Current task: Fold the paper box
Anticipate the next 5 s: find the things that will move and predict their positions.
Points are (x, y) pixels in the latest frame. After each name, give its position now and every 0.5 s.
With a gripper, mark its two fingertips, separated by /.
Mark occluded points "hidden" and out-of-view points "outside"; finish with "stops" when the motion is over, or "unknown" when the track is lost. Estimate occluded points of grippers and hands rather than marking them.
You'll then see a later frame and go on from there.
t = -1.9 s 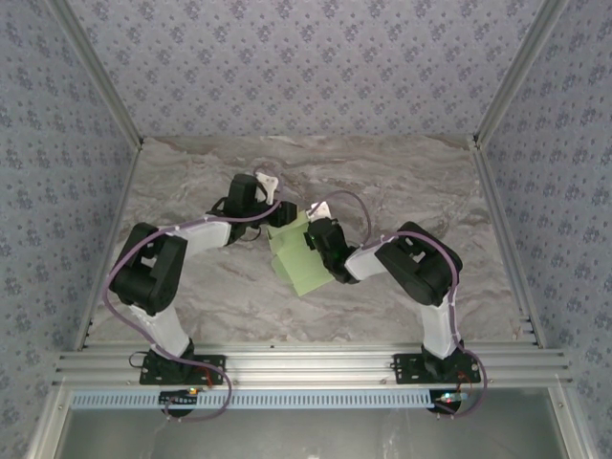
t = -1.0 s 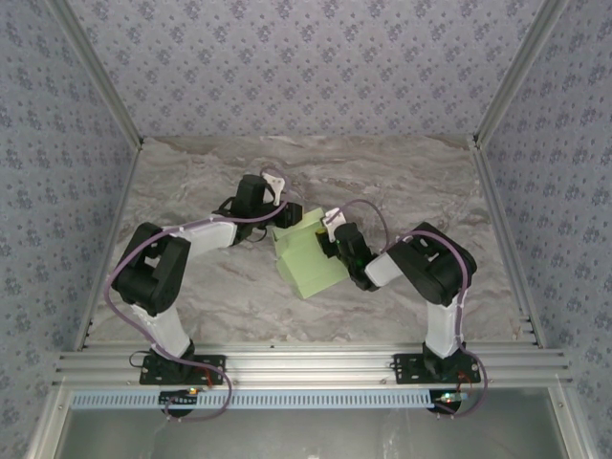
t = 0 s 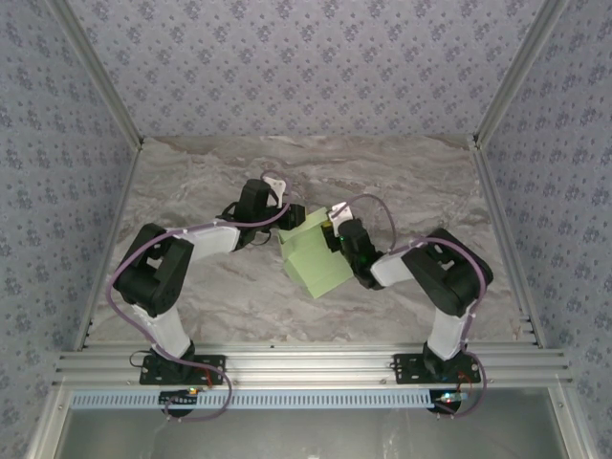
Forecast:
light green paper box: (316, 251) (316, 251) (318, 250) (318, 250) (316, 250) (314, 253) (305, 256) (301, 245) (299, 216) stops
robot's left gripper: (296, 212)/(305, 213) (294, 213)/(303, 213) (293, 214)/(302, 214) (294, 214)/(302, 214) (294, 215)/(302, 214) (294, 215)/(303, 215) (292, 217)/(300, 217) (273, 219)/(288, 219) (265, 250)/(281, 250) (257, 232)/(275, 234) (243, 218)/(262, 217)
robot's right gripper: (327, 222)/(340, 217) (315, 246)/(325, 237) (281, 264)/(291, 251) (283, 246)/(293, 238) (282, 246)/(285, 242) (279, 247)/(283, 241) (275, 247)/(277, 242) (269, 248)/(271, 245) (287, 256)/(288, 253) (283, 255)/(285, 248) (283, 244)/(289, 232)

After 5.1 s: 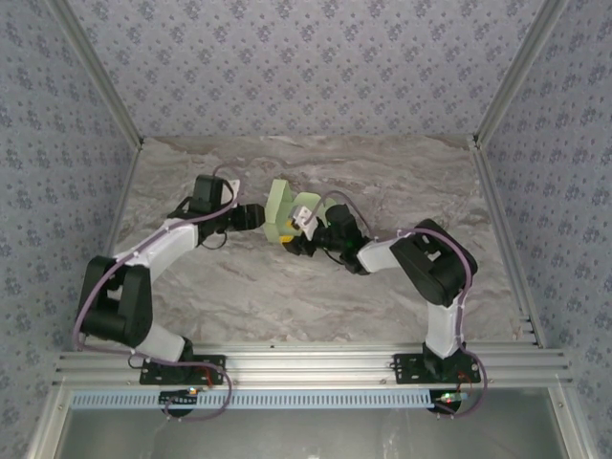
light green paper box: (297, 216) (306, 221) (309, 236) (310, 242) (313, 243) (315, 243) (315, 243) (315, 244) (316, 238) (318, 238) (321, 245)
robot's left gripper: (245, 218)/(263, 216) (255, 213)/(271, 210) (263, 212)/(277, 211) (270, 218)/(280, 217) (273, 220)/(281, 220) (277, 225)/(283, 224) (278, 228)/(284, 227) (277, 230)/(283, 229) (276, 228)/(282, 227) (275, 227)/(281, 226) (280, 232)/(287, 231)
robot's right gripper: (280, 238)/(287, 225) (268, 233)/(277, 222) (268, 237)/(277, 228) (269, 237)/(275, 231) (273, 240)/(278, 234) (270, 240)/(277, 232) (269, 242)/(277, 233) (271, 240)/(276, 235) (271, 238)/(276, 233) (275, 235)/(279, 231) (279, 252)/(288, 242)

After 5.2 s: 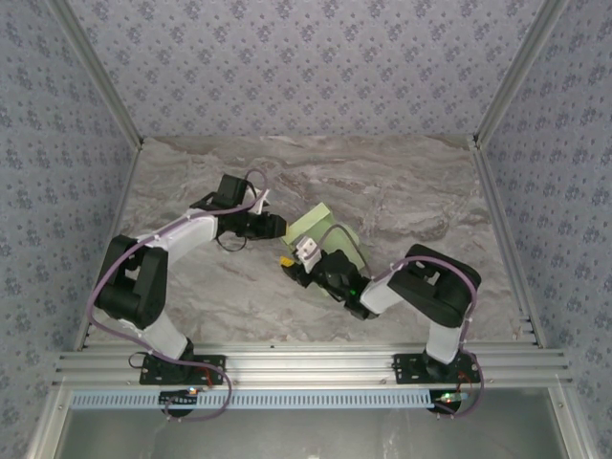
robot's left gripper: (279, 233)/(287, 232) (277, 227)/(289, 225) (288, 207)/(307, 214) (299, 214)/(318, 224) (299, 212)/(319, 223) (306, 196)/(328, 208) (313, 206)/(334, 217) (318, 207)/(334, 214) (319, 212)/(334, 218) (321, 214)/(332, 218) (316, 213)/(326, 218)
robot's right gripper: (282, 257)/(291, 247) (302, 266)/(312, 255) (380, 225)/(403, 227) (380, 240)/(400, 247) (379, 239)/(399, 245) (378, 242)/(398, 248) (379, 236)/(400, 242) (378, 236)/(399, 243) (378, 236)/(399, 243) (377, 237)/(398, 244) (372, 207)/(390, 210)

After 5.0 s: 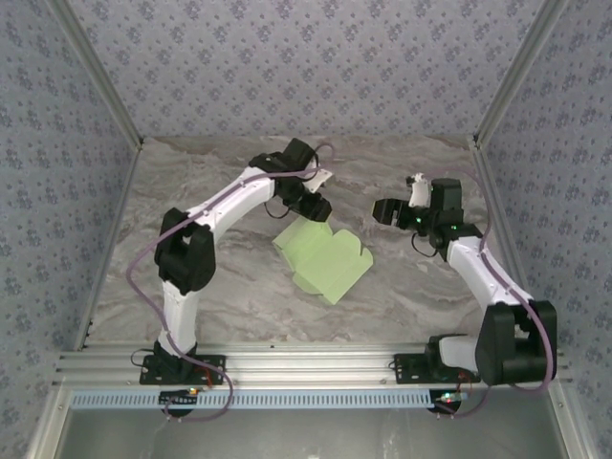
light green paper box: (321, 258) (292, 276) (277, 277) (279, 279) (283, 282) (284, 280) (288, 276) (297, 264) (304, 260) (304, 282) (307, 284)
robot's left gripper: (316, 213)/(326, 218) (302, 225)/(307, 234) (301, 237)/(303, 247) (299, 236)/(301, 247) (300, 234)/(302, 245) (300, 232)/(301, 244) (301, 232)/(302, 243) (285, 197)/(297, 225) (264, 218)/(280, 250) (292, 222)/(298, 254) (306, 237)/(309, 265)
robot's right gripper: (372, 207)/(390, 210) (329, 245)/(336, 226) (312, 262)/(309, 240) (314, 260)/(310, 237) (305, 261)/(303, 236) (305, 256)/(306, 239) (305, 253)/(305, 241) (315, 249)/(316, 237) (322, 244)/(323, 232) (317, 260)/(317, 247) (318, 261)/(317, 249)

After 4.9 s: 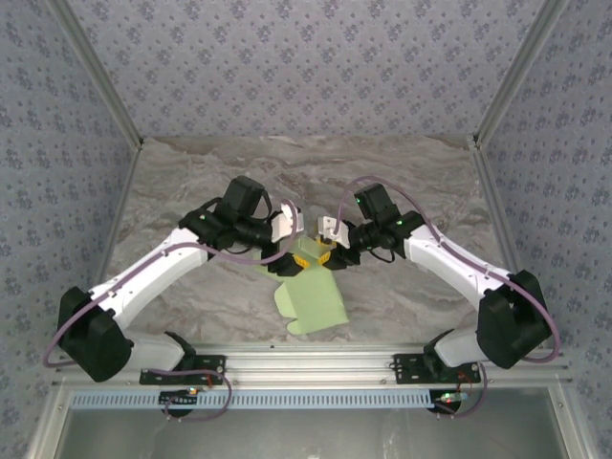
light green paper box: (307, 284) (306, 284) (304, 283) (304, 284) (305, 283) (303, 284) (302, 285) (305, 280) (311, 264) (318, 246) (321, 231)
robot's left gripper: (306, 235)/(308, 265) (309, 237)/(313, 258) (310, 237)/(314, 259) (308, 239)/(312, 259) (305, 237)/(308, 250) (308, 232)/(312, 262) (308, 239)/(310, 251) (306, 231)/(309, 243) (293, 212)/(302, 217) (291, 204)/(301, 204) (284, 209)/(298, 207)
robot's right gripper: (318, 261)/(317, 248) (317, 262)/(317, 249) (317, 258)/(317, 246) (317, 258)/(317, 246) (317, 256)/(317, 244) (317, 257)/(317, 245) (315, 259)/(315, 248) (318, 251)/(321, 233) (343, 228)/(358, 215) (353, 243)/(370, 238) (353, 228)/(353, 228)

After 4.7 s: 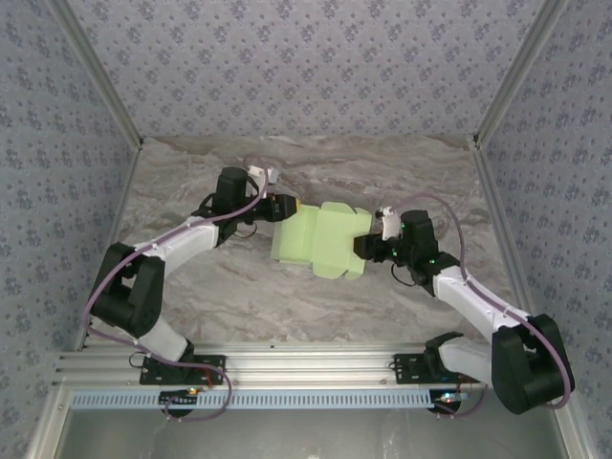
light green paper box: (320, 239) (322, 226) (332, 233) (331, 241) (331, 240) (331, 240) (327, 238) (324, 237) (324, 233) stops
robot's left gripper: (290, 203)/(299, 203) (274, 213)/(293, 207) (242, 223)/(264, 218) (252, 241)/(275, 241) (271, 234)/(297, 243) (285, 225)/(305, 233) (288, 215)/(305, 221) (294, 214)/(305, 218) stops
robot's right gripper: (353, 240)/(363, 238) (348, 218)/(348, 218) (341, 218)/(341, 218) (324, 224)/(324, 211) (369, 193)/(387, 181) (371, 215)/(385, 211) (365, 225)/(379, 218) (352, 232)/(366, 221) (355, 237)/(370, 226) (347, 247)/(361, 234) (347, 228)/(358, 218)

